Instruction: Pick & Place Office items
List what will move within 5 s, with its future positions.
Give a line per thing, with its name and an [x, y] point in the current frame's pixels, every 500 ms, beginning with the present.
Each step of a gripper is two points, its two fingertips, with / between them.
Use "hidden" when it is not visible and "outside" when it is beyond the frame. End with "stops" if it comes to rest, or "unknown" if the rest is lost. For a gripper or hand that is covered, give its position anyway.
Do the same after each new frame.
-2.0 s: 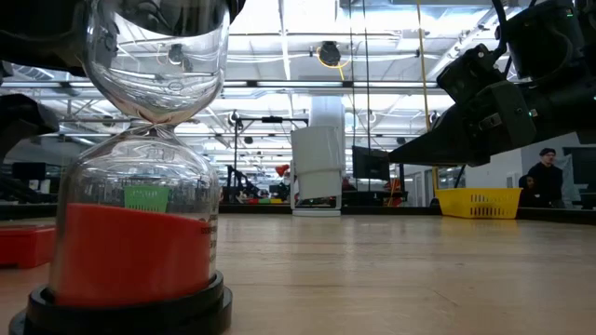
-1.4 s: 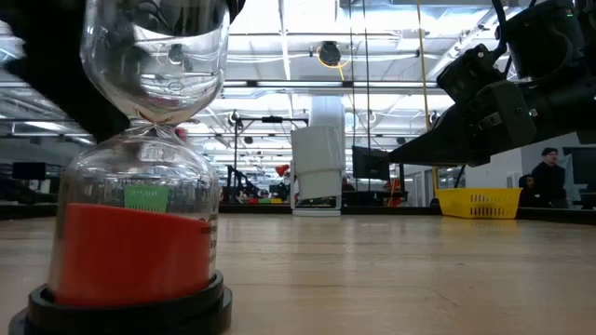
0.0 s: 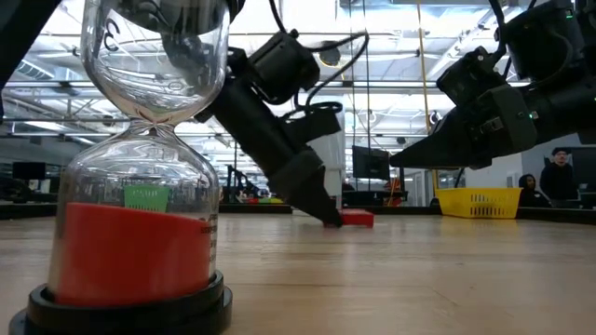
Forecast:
red rectangular box: [348, 219] [348, 220] [347, 221] [347, 221] [347, 221] [353, 209] [369, 181] [393, 161] [452, 168] [486, 174] [492, 185]
robot's left gripper: [332, 226]/[335, 233] [300, 198]/[296, 207] [267, 166]/[267, 166] [254, 151]/[254, 150] [254, 152]/[253, 152] [253, 154]/[253, 153] [253, 156]/[252, 156] stops
robot's right gripper: [392, 162]/[392, 162] [393, 163]/[393, 163] [360, 199]/[363, 199] [338, 179]/[338, 179] [346, 220]/[343, 213] [346, 233]/[344, 227] [345, 221]/[344, 218] [386, 155]/[391, 155] [453, 166]/[466, 162] [476, 179]/[490, 173] [481, 188]/[494, 181]

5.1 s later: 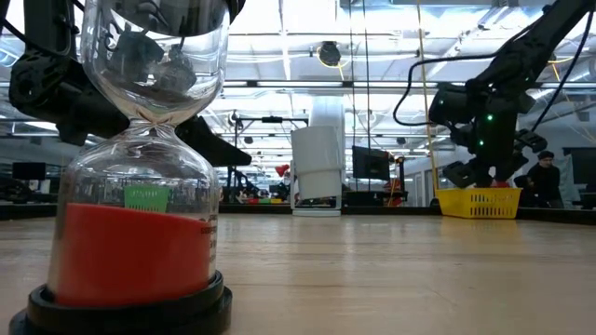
hourglass with red sand: [142, 163] [142, 163] [142, 163] [142, 163] [142, 163] [142, 163] [142, 163] [142, 163] [148, 160] [196, 96] [188, 129]
robot's left gripper: [252, 159]/[252, 158] [252, 159]/[252, 158] [254, 174]/[254, 174] [252, 152]/[251, 152] [237, 140]/[235, 139] [154, 124]/[119, 109] [155, 142]/outside [210, 75]/outside [249, 64]/outside outside [206, 112]/[211, 107]
robot's right gripper: [483, 191]/[496, 184] [482, 193]/[499, 184] [478, 175]/[484, 172] [448, 158]/[448, 158] [420, 153]/[420, 153] [389, 164]/[389, 164] [388, 169]/[388, 169] [388, 169]/[388, 169] stops

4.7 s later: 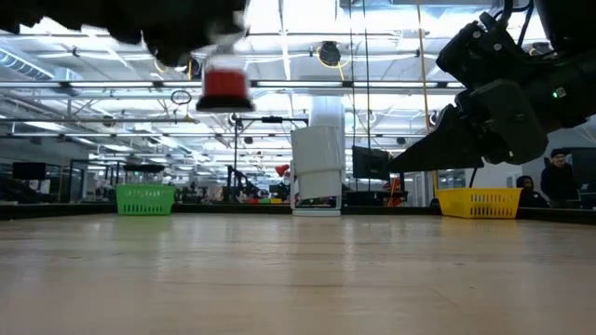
hourglass with red sand: [225, 54] [171, 157] [155, 175] [158, 185] [163, 186] [168, 188] [168, 188] [168, 188] [159, 165] [150, 149] [142, 161]
robot's left gripper: [255, 11]/outside [181, 142]/[190, 141] [164, 160]/[175, 161] [169, 173]/[179, 172] [168, 176]/[180, 176] [182, 163]/[199, 163] [180, 155]/[196, 160] [169, 168]/[183, 170] [174, 179]/[181, 182] [152, 134]/[163, 138] [124, 148]/[139, 152]

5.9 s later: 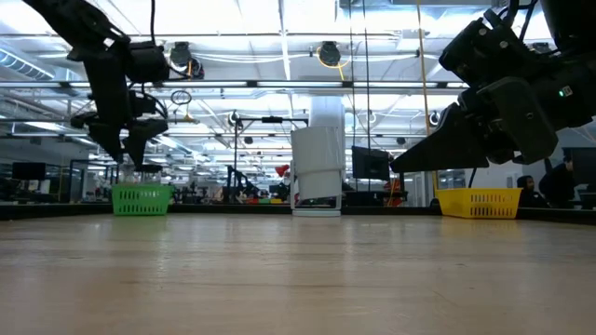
robot's left gripper: [126, 162]/[142, 165] [124, 171]/[143, 175] [119, 148]/[136, 154] [128, 160]/[129, 161] [133, 164]/[133, 164] [134, 162]/[136, 163] [128, 145]/[134, 148] [195, 118]/[195, 118] [188, 112]/[187, 111] [192, 126]/[191, 125] [191, 130]/[190, 130]
robot's right gripper: [395, 167]/[395, 167] [395, 167]/[395, 167] [395, 167]/[395, 167] [395, 167]/[395, 167] [395, 167]/[395, 167] [395, 167]/[395, 167] [395, 167]/[395, 167] [399, 139]/[399, 139] [472, 110]/[472, 110] outside outside

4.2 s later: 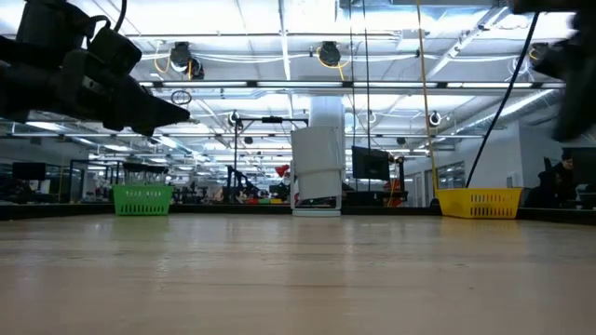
purple and white wall charger: hidden hidden hidden hidden hidden hidden [302, 178] [246, 201] [208, 220] stops
robot's left gripper: [189, 112]/[188, 111] [191, 130]/[191, 129] [191, 131]/[190, 131] [190, 135]/[189, 135] [189, 139]/[188, 139] [188, 140]/[188, 140] [189, 142]/[188, 141] [189, 142]/[188, 142] [188, 144]/[188, 144] [186, 142]/[185, 142] [200, 116]/[199, 114]
robot's right gripper: [562, 128]/[558, 129] outside outside outside outside outside [413, 147]/[397, 151] [255, 209]/[255, 205] [223, 229]/[228, 218] [307, 151]/[305, 141] [394, 149]/[394, 150]

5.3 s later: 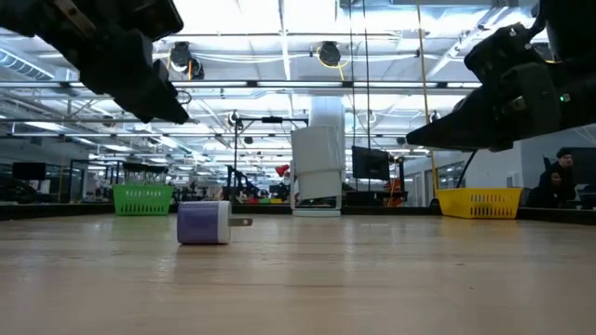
purple and white wall charger: [208, 222] [208, 222] [208, 222] [196, 213] [138, 163] [79, 114] hidden hidden hidden hidden hidden
robot's left gripper: [190, 112]/[189, 110] [205, 108]/[187, 85] [225, 168]/[203, 155] [231, 201]/[217, 195] [230, 223]/[213, 228] [194, 194]/[180, 190] outside outside outside outside [36, 52]/[17, 42]

